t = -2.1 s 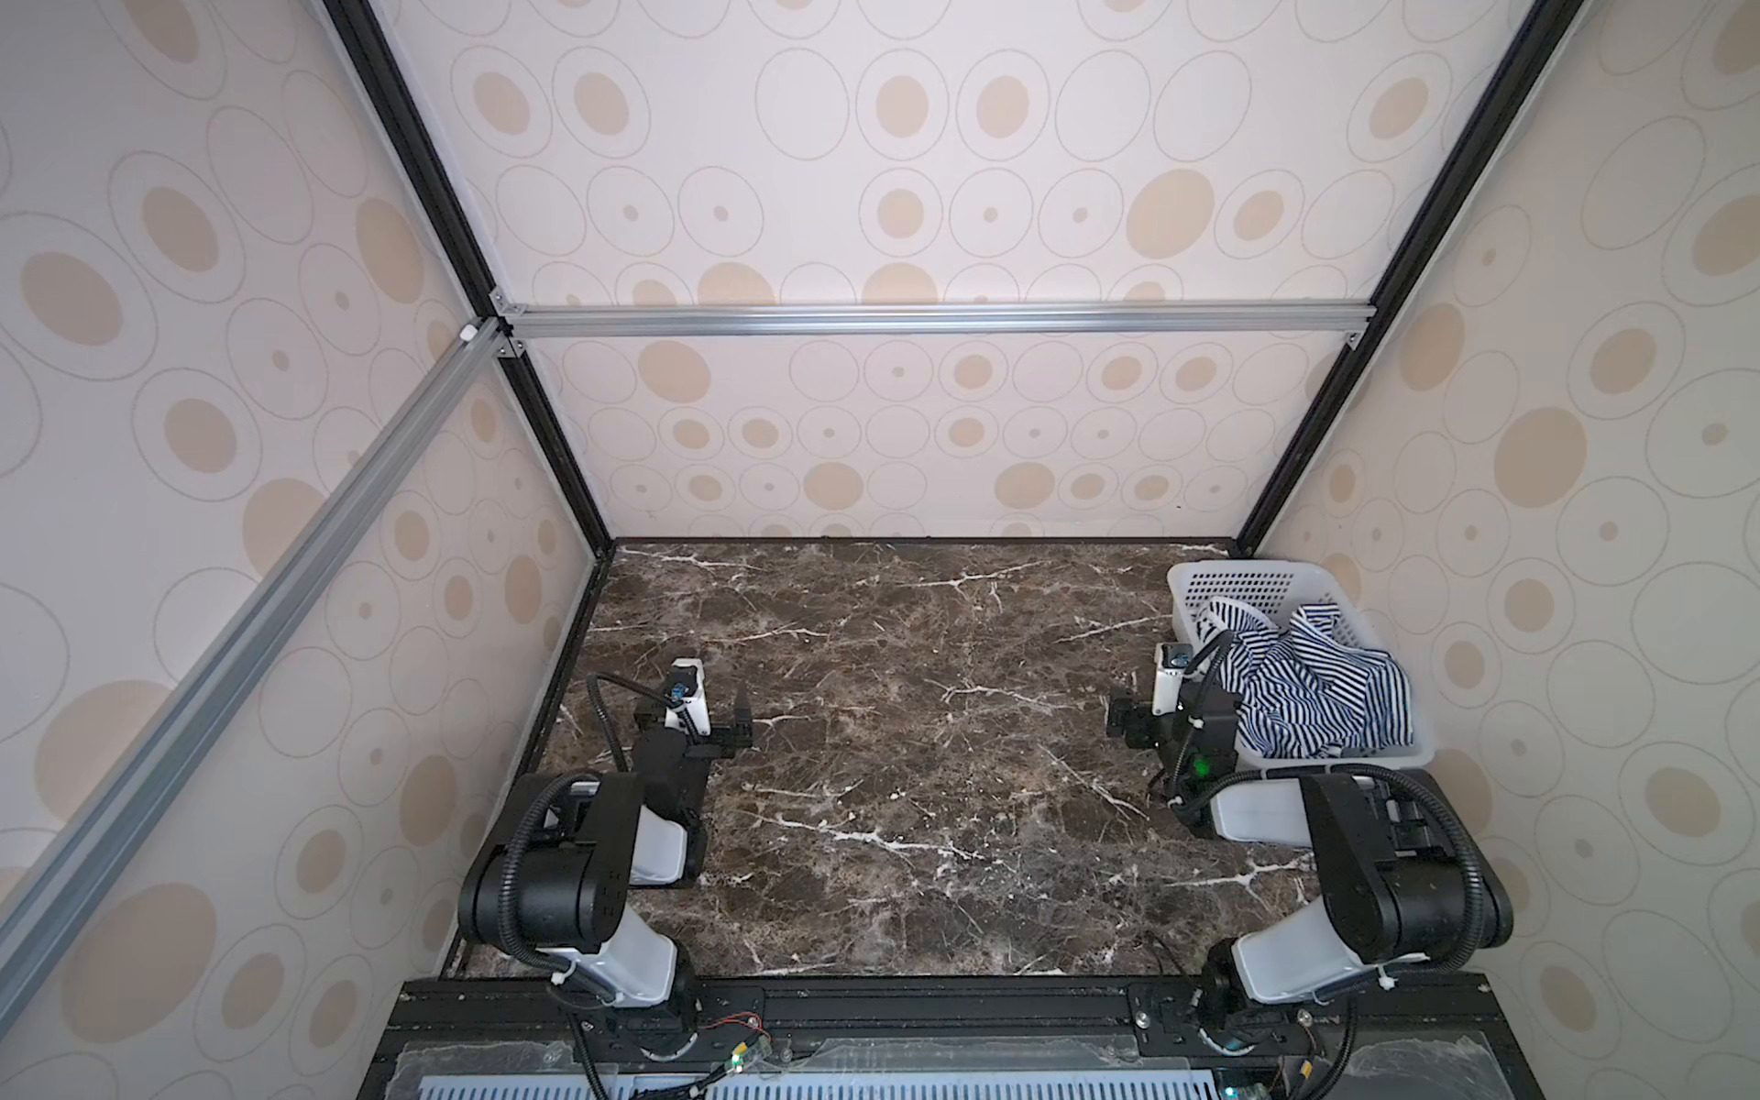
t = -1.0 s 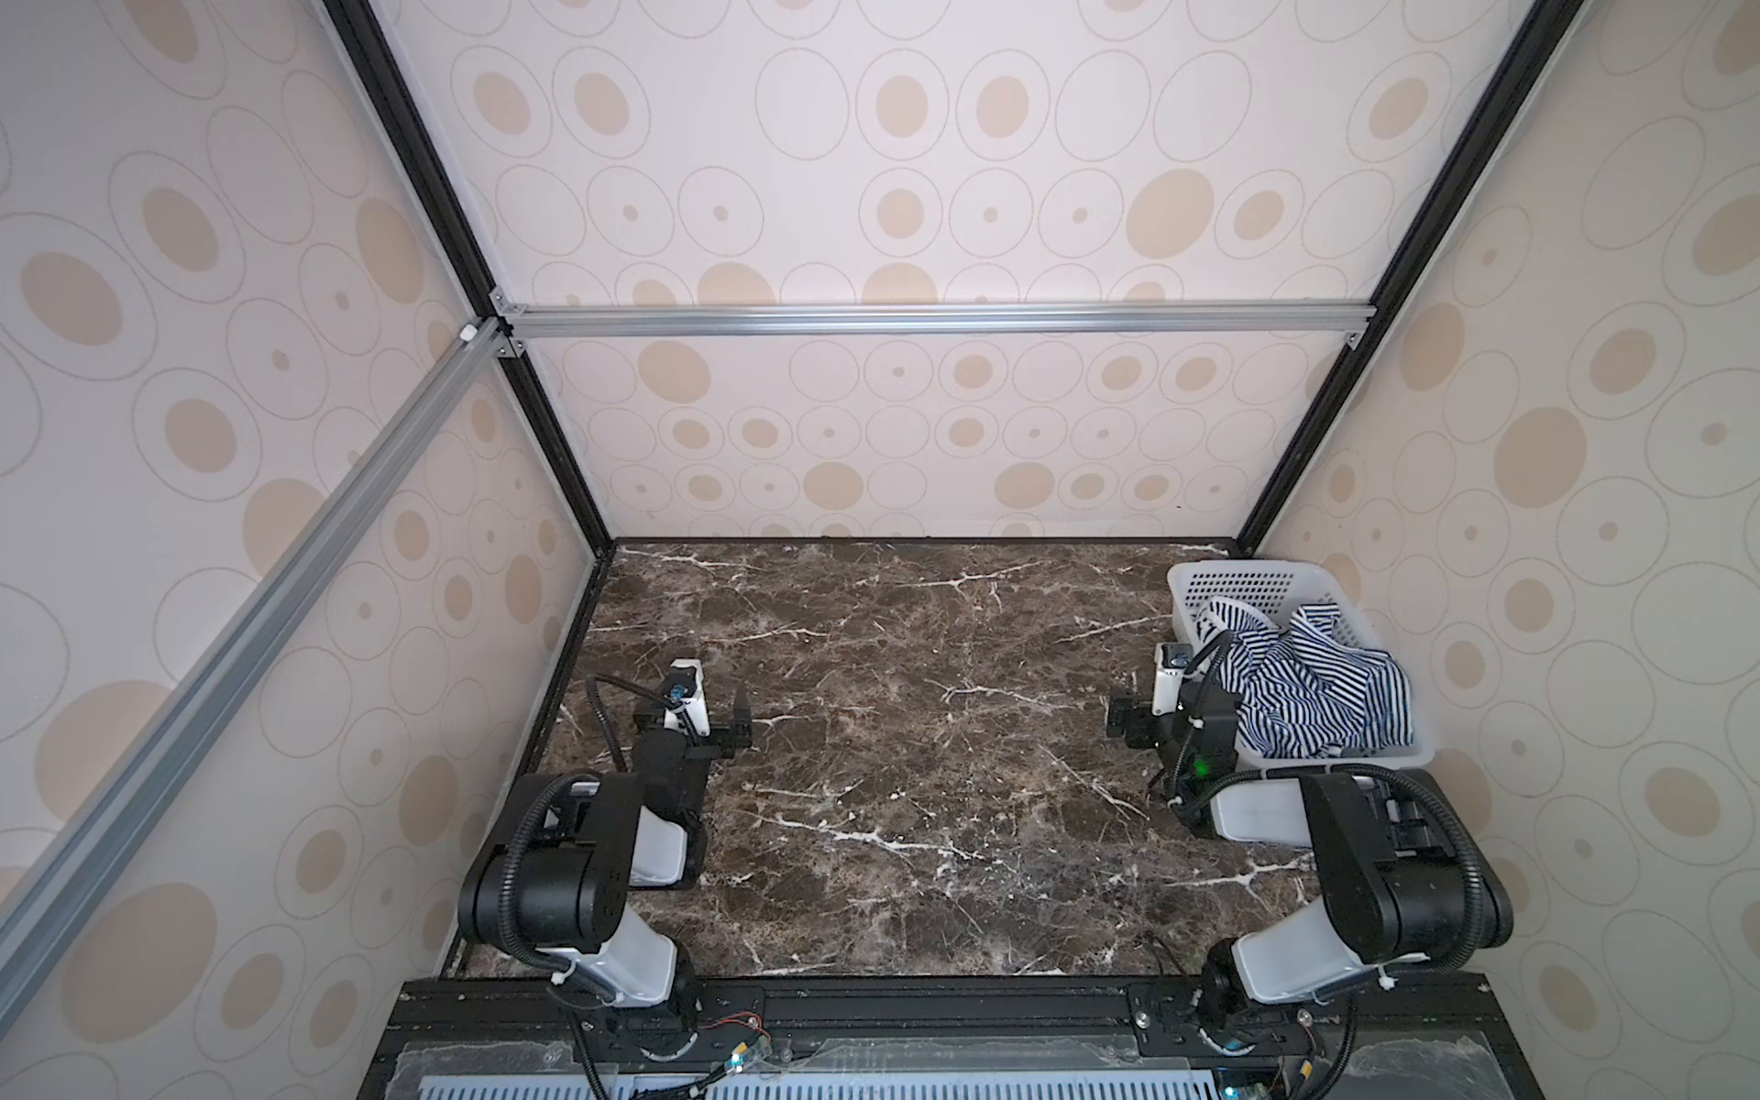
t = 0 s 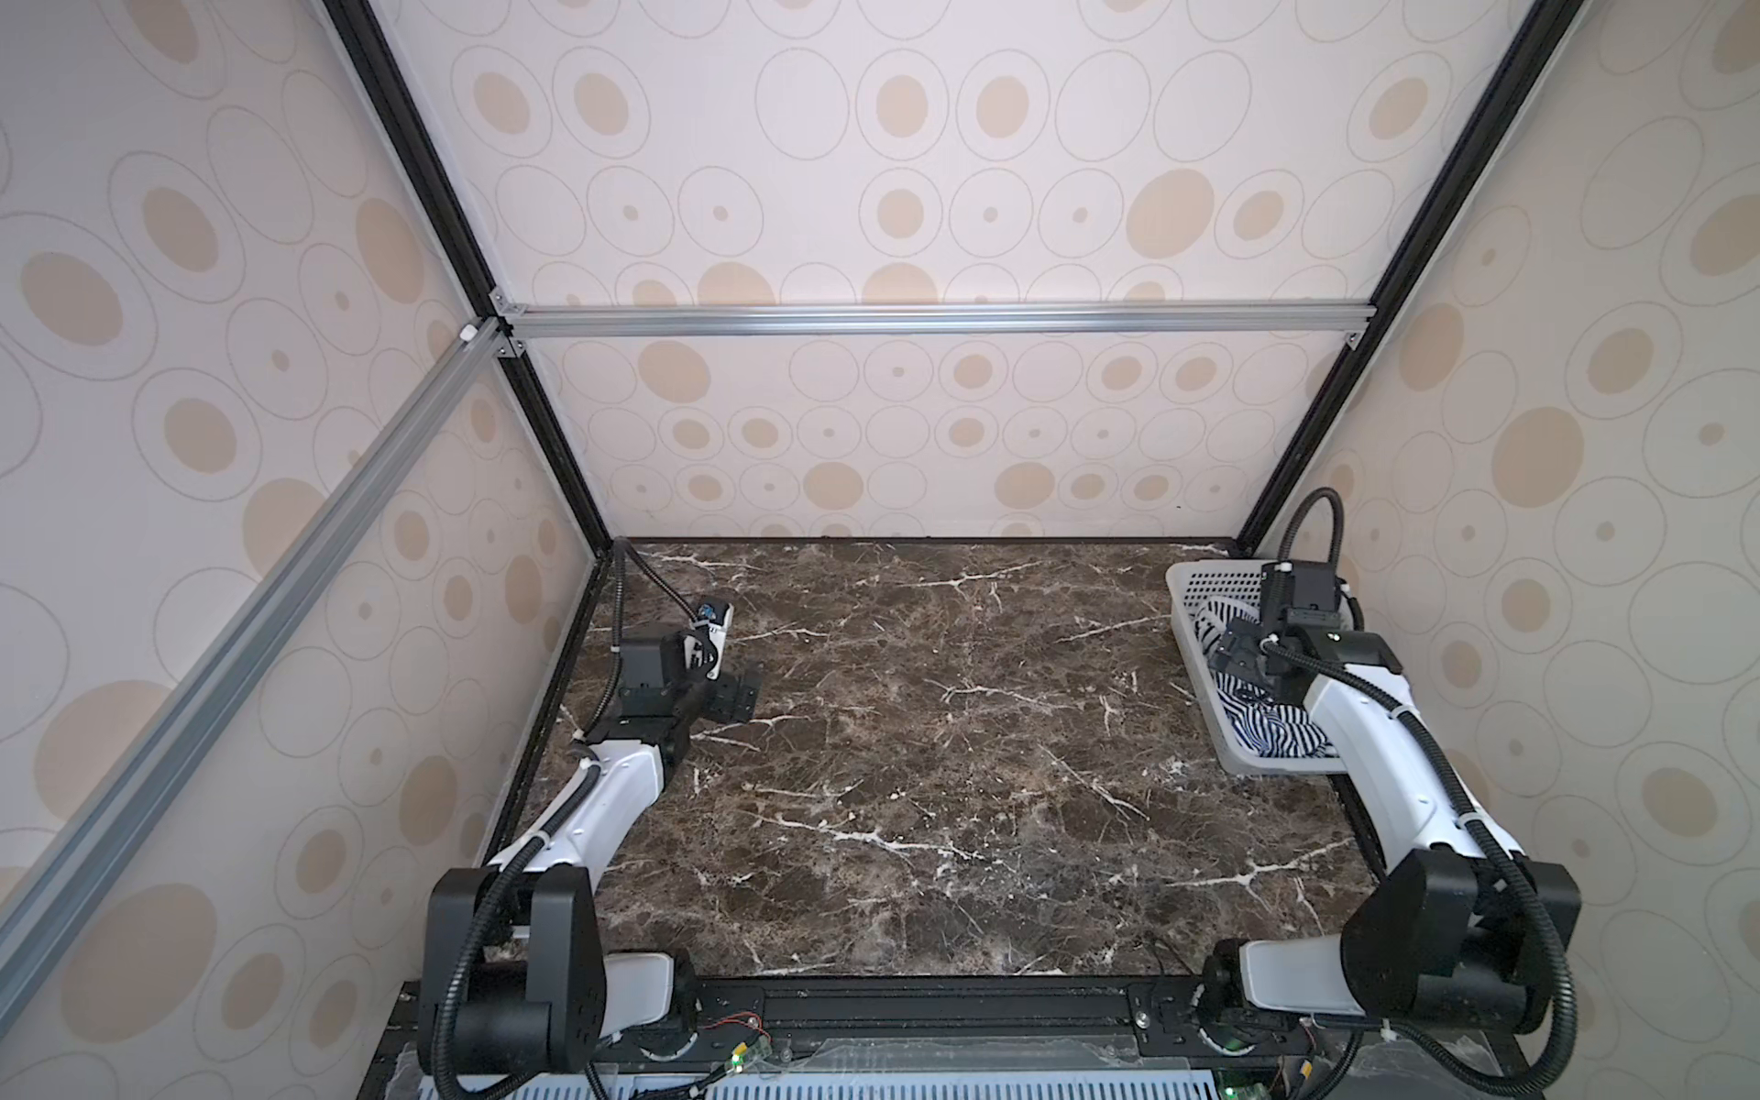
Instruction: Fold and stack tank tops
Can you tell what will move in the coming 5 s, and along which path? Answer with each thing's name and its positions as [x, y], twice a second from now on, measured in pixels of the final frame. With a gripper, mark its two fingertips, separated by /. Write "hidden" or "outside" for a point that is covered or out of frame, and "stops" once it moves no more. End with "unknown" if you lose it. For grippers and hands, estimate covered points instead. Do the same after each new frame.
navy and white striped tank top: [1303, 679] [1303, 679] [1303, 679] [1303, 679] [1291, 665] [1277, 648] [1167, 609] [982, 585] [894, 596] [875, 619] [865, 649]
robot's right gripper: [1240, 653]/[1314, 687] [1255, 696]/[1321, 737] [1294, 672]/[1357, 717] [1294, 675]/[1343, 709] [1312, 684]/[1312, 684] [1300, 607]/[1300, 607] [1235, 487]/[1235, 487] [958, 501]/[958, 501] [996, 553]/[996, 553] [929, 605]/[929, 605] [926, 571]/[926, 571]

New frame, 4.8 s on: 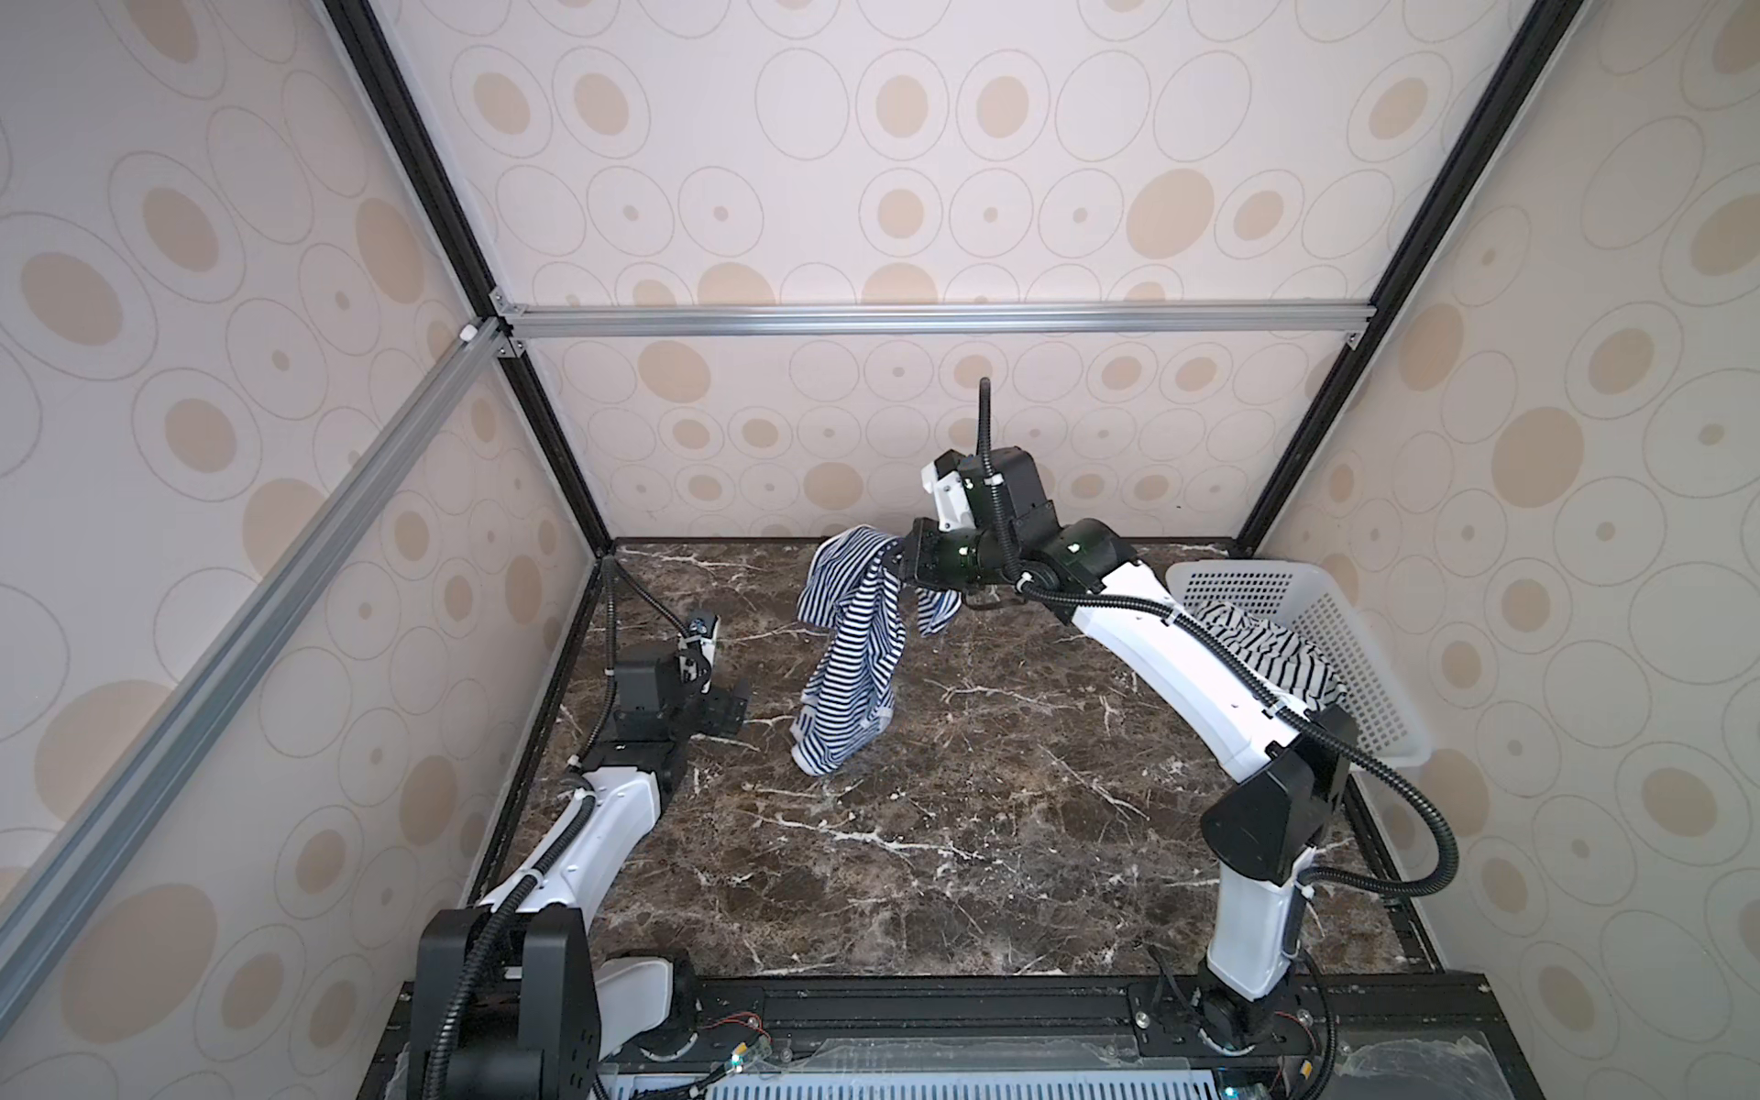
navy and white striped tank top: [863, 632] [868, 672] [874, 713] [849, 703] [835, 689] [841, 687] [841, 687] [840, 686] [838, 685] [833, 685] [819, 680]
robot's left gripper: [676, 664]/[743, 680] [703, 665]/[766, 685] [749, 684]/[806, 713] [747, 674]/[805, 704] [740, 685]/[799, 715] [751, 695]/[807, 728] [749, 697]/[806, 730] [744, 708]/[801, 740] [742, 706]/[799, 738] [741, 704]/[799, 736] [723, 693]/[784, 720]
robot's right gripper: [890, 558]/[890, 558] [964, 671]/[964, 671] [918, 730]/[918, 730] [857, 712]/[857, 712] [907, 666]/[907, 666] [918, 647]/[942, 660] [930, 725]/[960, 725] [932, 757]/[959, 757] [918, 737]/[943, 737] [907, 734]/[907, 734] [810, 695]/[810, 695]

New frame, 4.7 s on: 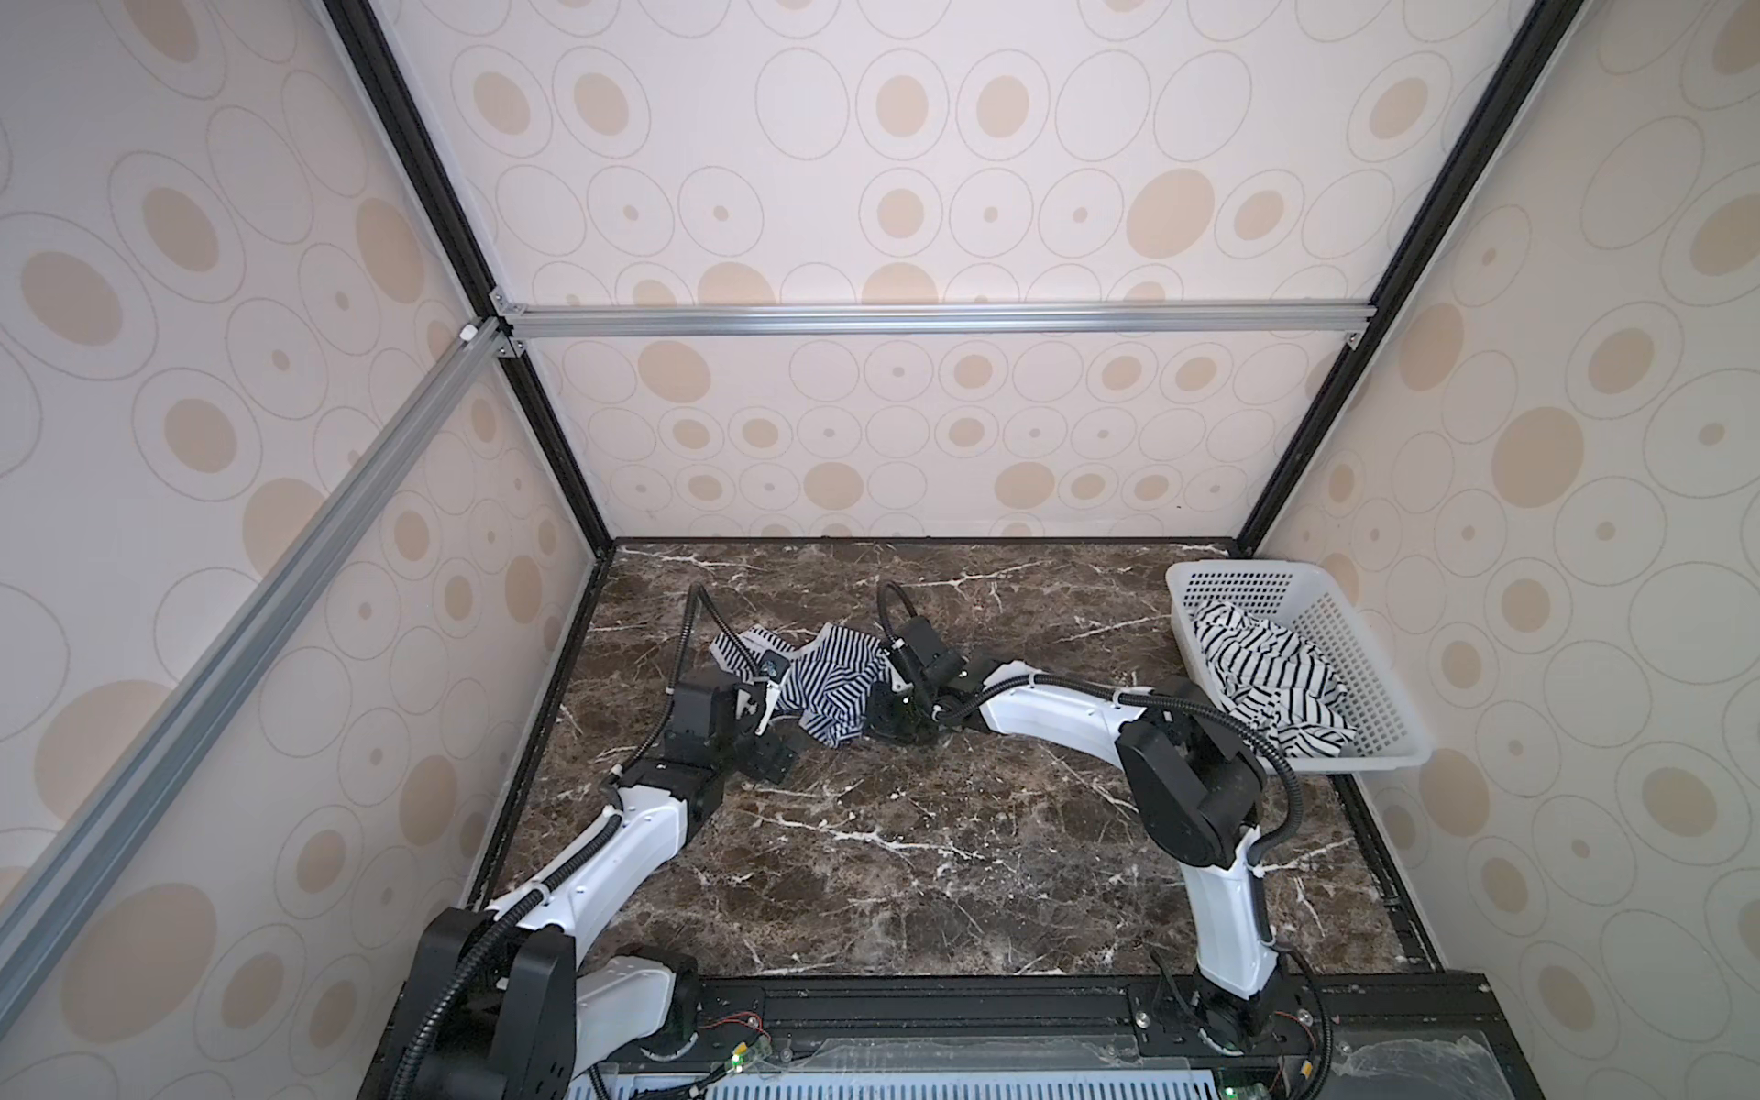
robot's left gripper: [741, 701]/[799, 732] [710, 689]/[774, 713] [725, 703]/[784, 727] [788, 701]/[831, 727] [799, 719]/[828, 738] [816, 722]/[820, 724] [797, 696]/[797, 696] [749, 703]/[749, 703] [724, 734]/[724, 734] [715, 745]/[715, 745] [719, 753]/[719, 753]
robot's right gripper: [868, 729]/[869, 729] [804, 697]/[804, 697] [834, 747]/[851, 757] [895, 732]/[906, 737] [931, 736]/[940, 740] [941, 743]/[949, 747] [967, 724]/[982, 732] [956, 722]/[971, 730] [955, 705]/[970, 712] [954, 694]/[967, 700] [948, 690]/[950, 691]

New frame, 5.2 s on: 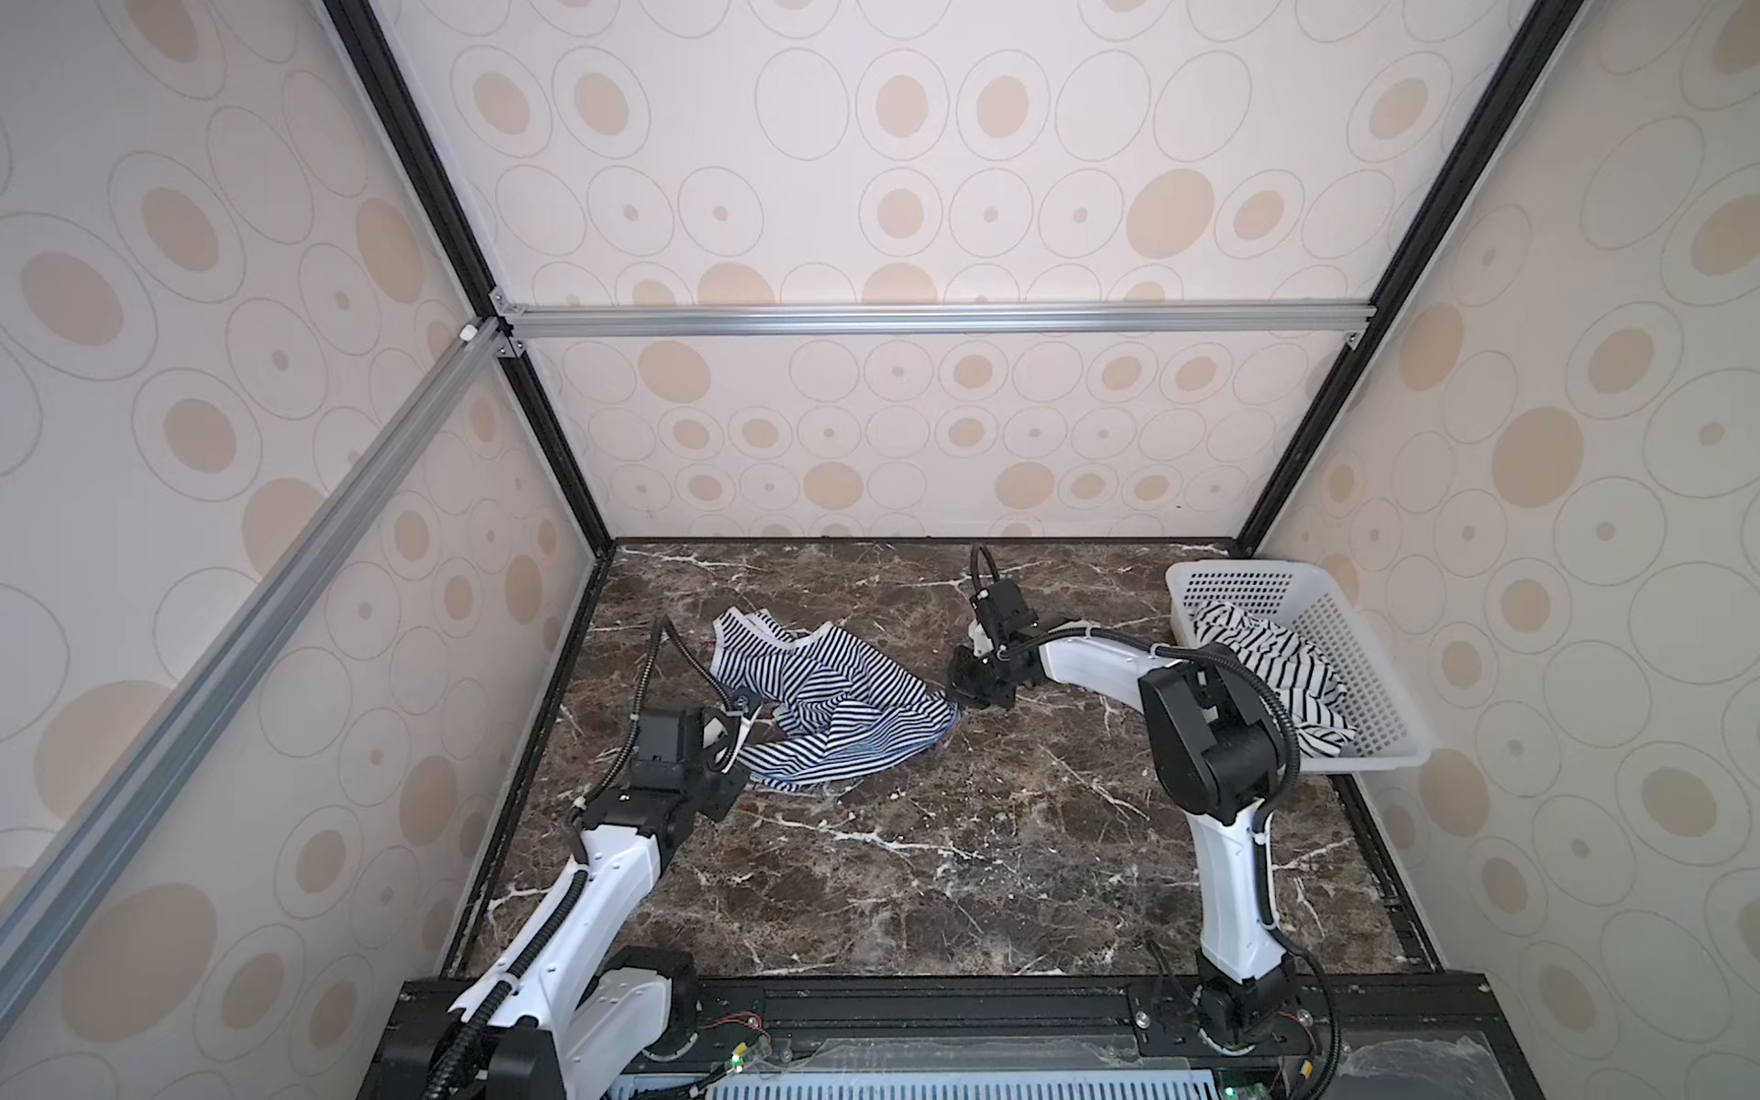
navy and white striped tank top: [828, 701] [830, 709] [831, 709] [833, 709] [835, 708] [840, 685] [849, 631] [850, 605] [864, 621] [879, 570] [888, 554]
robot's left gripper: [726, 758]/[726, 758] [724, 782]/[742, 794] [720, 784]/[748, 807] [738, 782]/[753, 796] [752, 776]/[757, 782] [752, 753]/[752, 753] [707, 594]/[707, 594] [648, 488]/[648, 488] [624, 451]/[625, 451] [721, 472]/[721, 472] [699, 472]/[699, 472]
robot's right gripper: [952, 695]/[952, 695] [964, 714]/[964, 714] [963, 709]/[963, 709] [968, 707]/[968, 707] [971, 707]/[971, 707] [977, 694]/[977, 694] [992, 575]/[992, 575] [1065, 498]/[1065, 498] [1098, 473]/[1098, 473] [1053, 464]/[1053, 464] [1067, 484]/[1067, 484]

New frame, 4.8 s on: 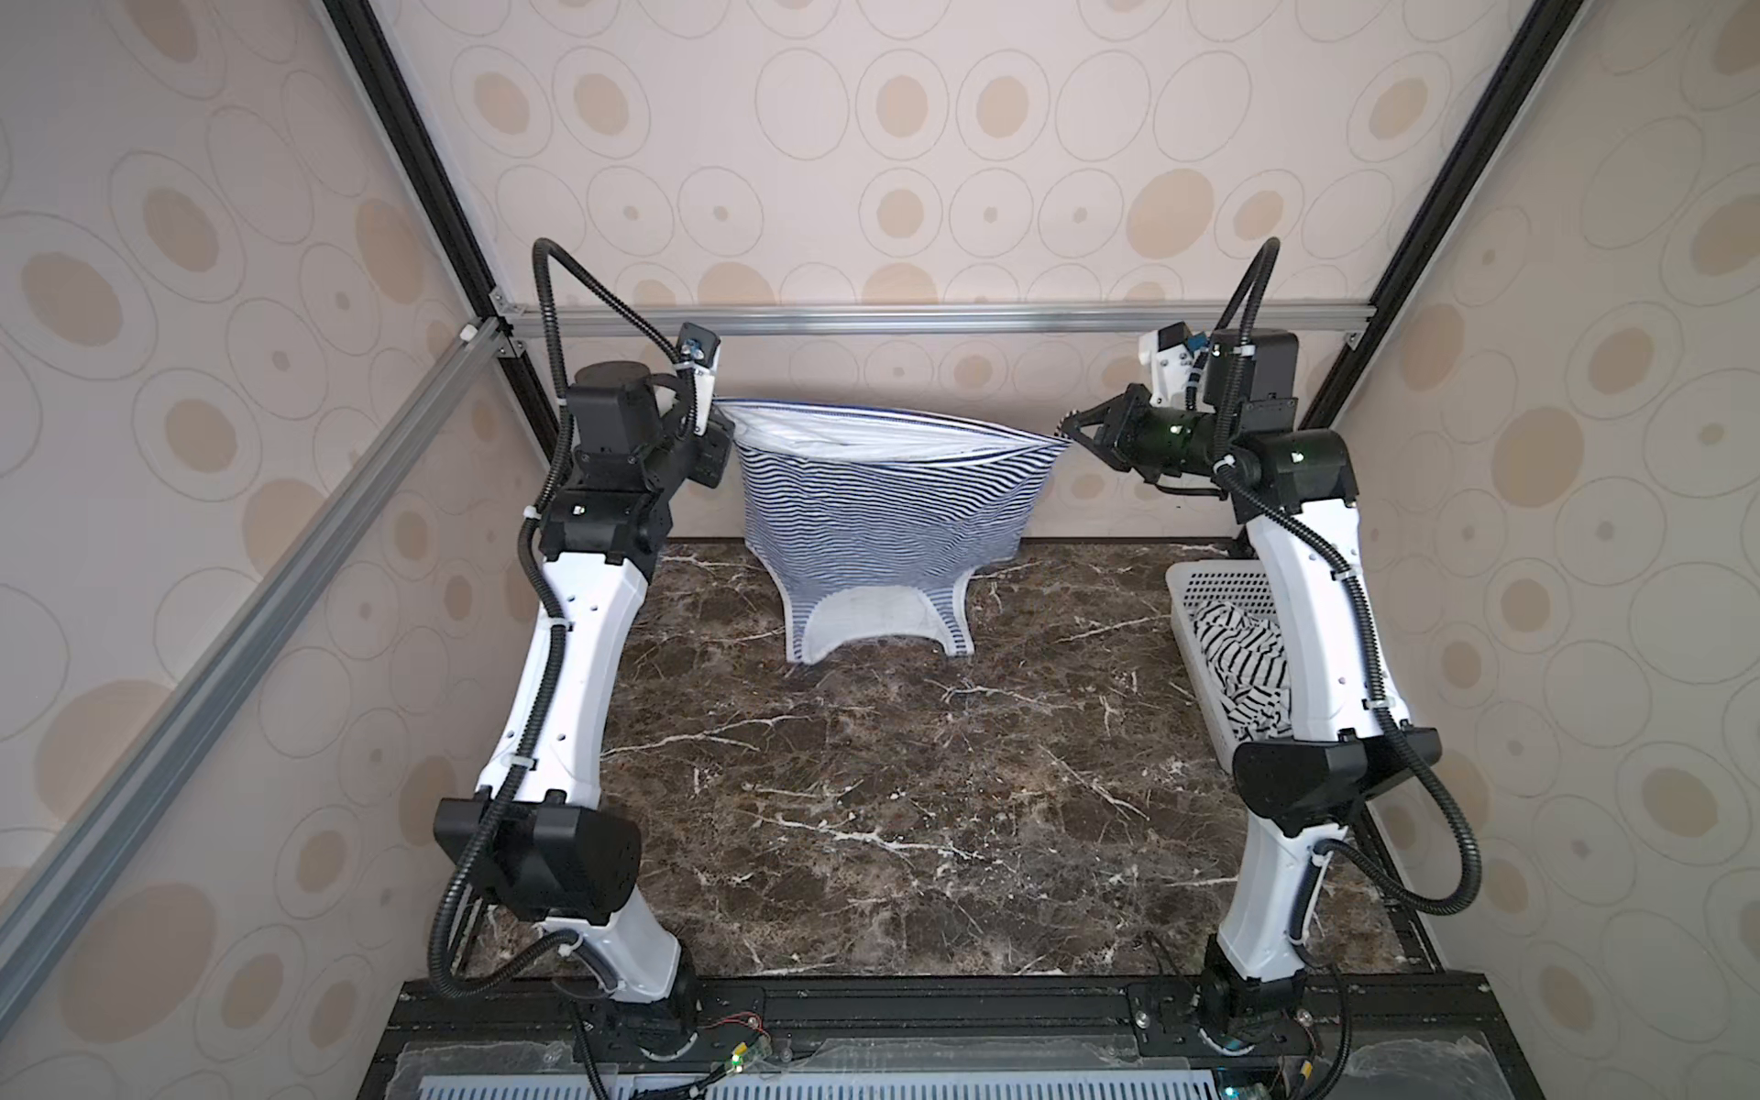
navy and white striped tank top: [885, 517] [891, 597] [899, 671] [888, 597] [899, 641] [899, 619] [905, 546] [917, 600] [921, 687] [922, 741] [923, 760]
robot's left gripper: [706, 407]/[706, 407] [725, 610]/[725, 610] [714, 607]/[714, 607] [668, 492]/[668, 492] [639, 476]/[639, 476] [717, 439]/[717, 439] [712, 381]/[712, 381] [742, 636]/[743, 636] [750, 759]/[750, 759] [742, 800]/[742, 800] [736, 854]/[736, 854]
robot's right gripper: [1067, 426]/[1067, 426] [1058, 595]/[1058, 595] [1073, 587]/[1073, 587] [1135, 516]/[1135, 516] [1180, 493]/[1180, 493] [1096, 443]/[1096, 443] [1118, 395]/[1118, 395] [1092, 615]/[1092, 615] [1077, 753]/[1077, 753] [1085, 801]/[1085, 801] [1090, 865]/[1090, 865]

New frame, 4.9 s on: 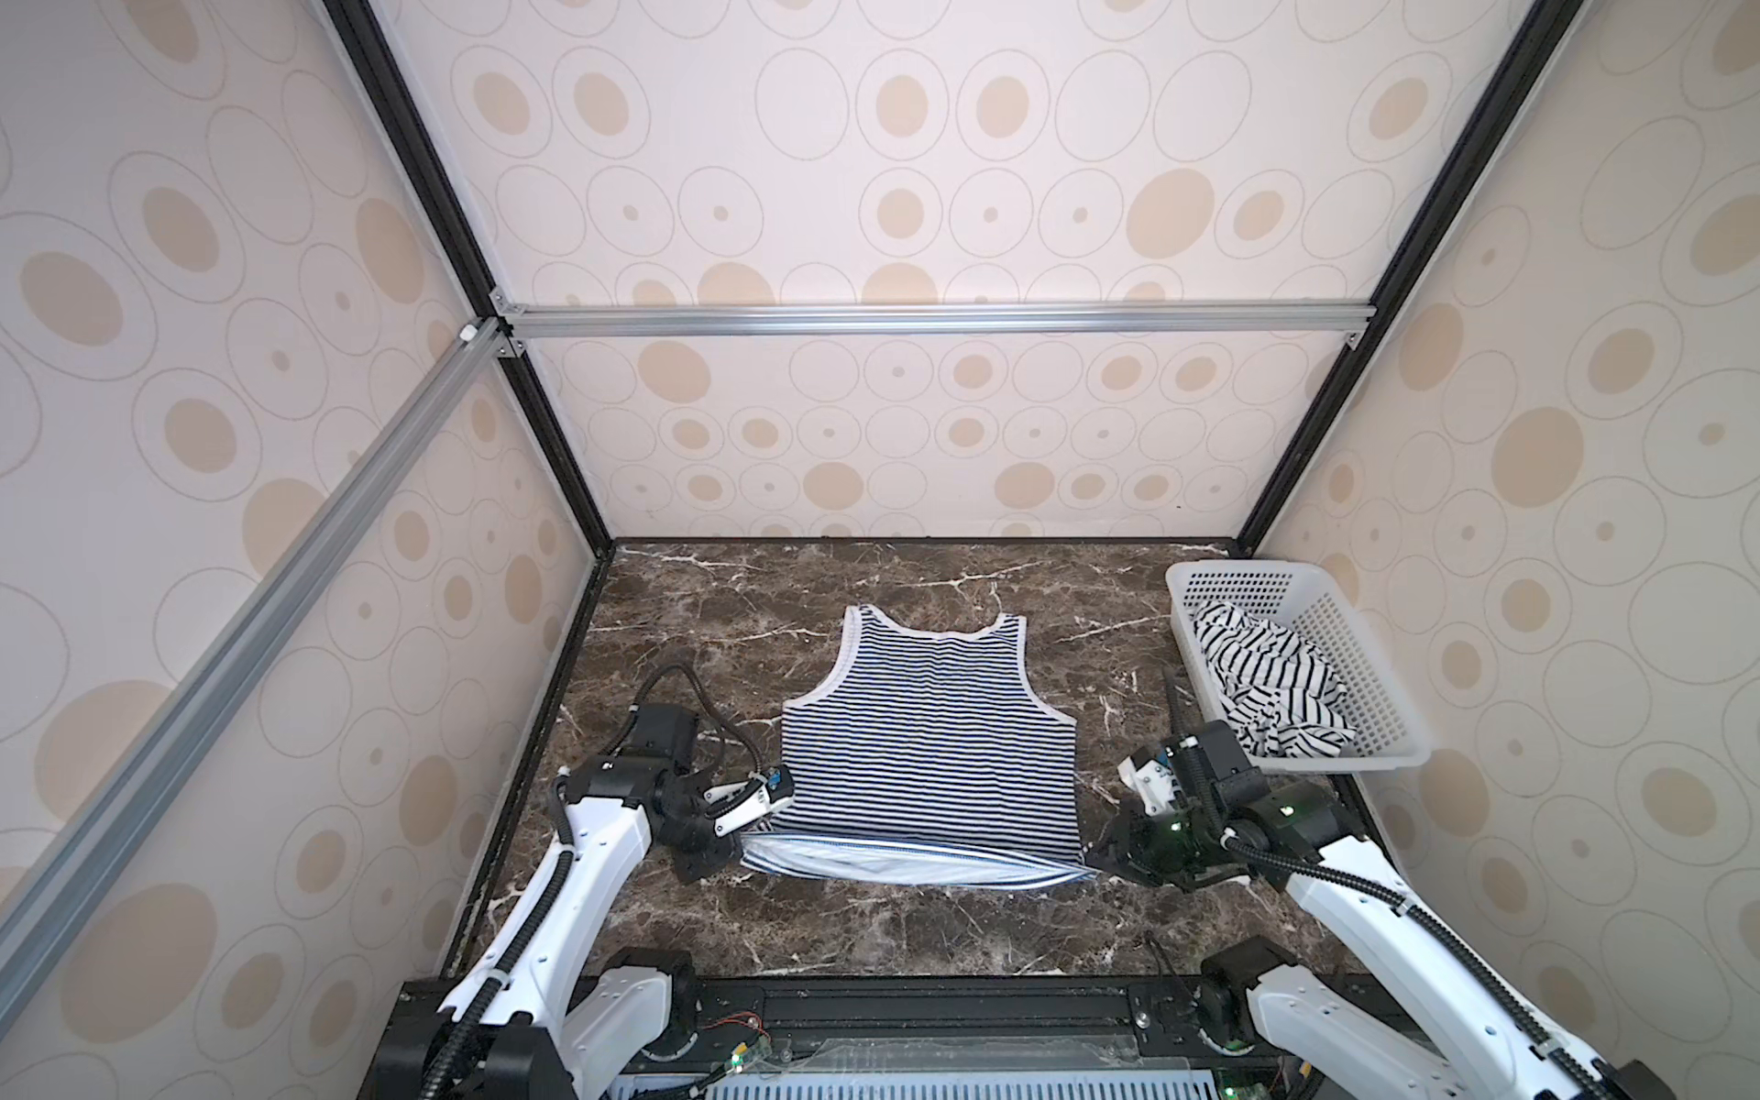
navy and white striped tank top: [924, 756] [921, 773] [919, 781] [917, 794] [916, 800] [916, 800] [917, 768] [919, 720] [924, 689] stops
robot's left gripper: [738, 845]/[738, 845] [728, 870]/[728, 870] [721, 866]/[722, 878] [716, 812]/[721, 845] [736, 740]/[750, 780] [808, 686]/[827, 714] [808, 685]/[827, 711] [814, 626]/[834, 649] [813, 602]/[835, 624] [811, 611]/[839, 634] [784, 715]/[812, 744]
robot's right gripper: [1091, 854]/[1091, 854] [1092, 884]/[1092, 884] [1085, 892]/[1085, 892] [1073, 888]/[1087, 890] [1059, 849]/[1078, 852] [1011, 778]/[1028, 782] [1005, 766]/[1021, 771] [986, 694]/[1001, 700] [982, 652]/[996, 659] [981, 663]/[998, 670] [1021, 747]/[1041, 752]

